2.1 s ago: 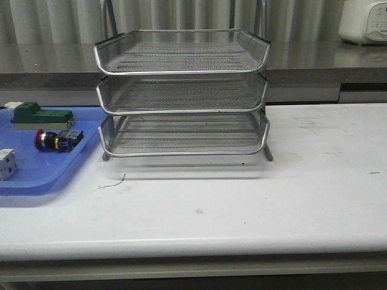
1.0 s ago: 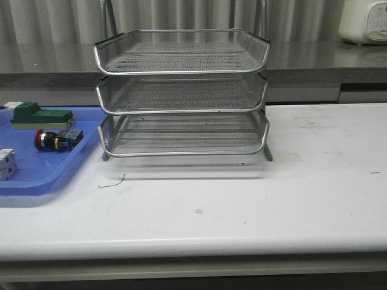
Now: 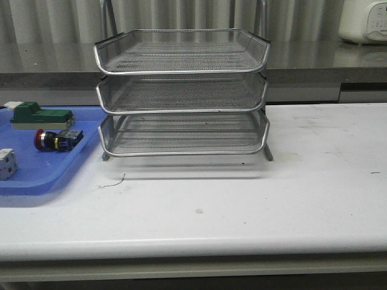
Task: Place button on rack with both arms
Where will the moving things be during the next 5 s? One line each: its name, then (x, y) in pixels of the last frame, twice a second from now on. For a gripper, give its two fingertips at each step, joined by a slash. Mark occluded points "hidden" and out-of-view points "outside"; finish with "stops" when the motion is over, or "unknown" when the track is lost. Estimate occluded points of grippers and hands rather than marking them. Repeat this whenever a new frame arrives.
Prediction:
silver mesh rack tray: (182, 92) (182, 92) (182, 92) (182, 92) (182, 92) (182, 92) (182, 92) (182, 93) (181, 96) (178, 103) (176, 112)
robot's right gripper: outside outside outside (350, 78)/outside (292, 82)/(324, 100) (261, 88)/(279, 106) (255, 88)/(267, 102) (258, 91)/(262, 96) (260, 101)/(263, 105) (260, 117)/(264, 121) (268, 136)/(271, 140)

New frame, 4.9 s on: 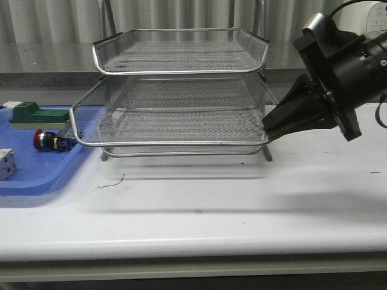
robot's left gripper: outside outside outside outside outside outside outside outside outside (14, 70)/(34, 82) (47, 109)/(62, 120)
robot's right gripper: (265, 131)/(268, 135) (273, 142)/(276, 146) (275, 130)/(293, 152) (371, 47)/(380, 51) outside outside outside stops

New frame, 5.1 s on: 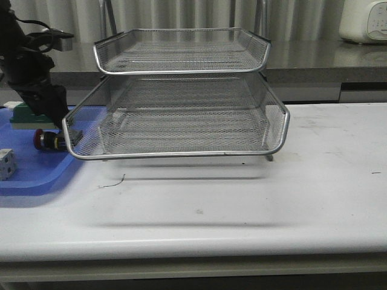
red push button switch: (59, 140) (59, 140) (59, 140) (56, 139) (53, 137) (20, 91) hidden hidden hidden (175, 95) (178, 104)
robot's left gripper: (52, 114)/(66, 125) (59, 131)/(73, 141) (61, 136)/(74, 147) (63, 140)/(74, 149) (64, 139)/(71, 144) (29, 100)/(37, 102) outside outside outside (178, 76)/(192, 78) (186, 107)/(200, 111)

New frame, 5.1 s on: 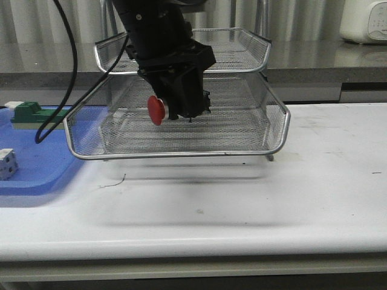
red push button switch: (178, 107) (177, 123) stops
robot's left gripper: (185, 108)/(199, 113) (180, 108)/(204, 115) (178, 93)/(195, 97) (156, 56)/(156, 56) outside outside outside stops
robot's right gripper: outside outside outside outside outside outside outside outside outside outside (320, 50)/(320, 50)

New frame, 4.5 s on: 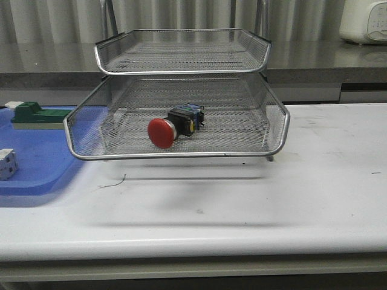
red push button switch: (177, 125) (177, 125) (177, 125) (177, 125) hidden hidden (180, 96) stops
silver mesh rack tray: (177, 117) (177, 117) (177, 117) (178, 116) (181, 109) (183, 97) stops
robot's right gripper: outside (331, 48)/(331, 48) (175, 152)/(175, 152) (152, 199)/(152, 199) (157, 178)/(157, 178) (164, 146)/(164, 146) (165, 145)/(165, 145) (201, 87)/(201, 87) (378, 44)/(379, 44) outside outside

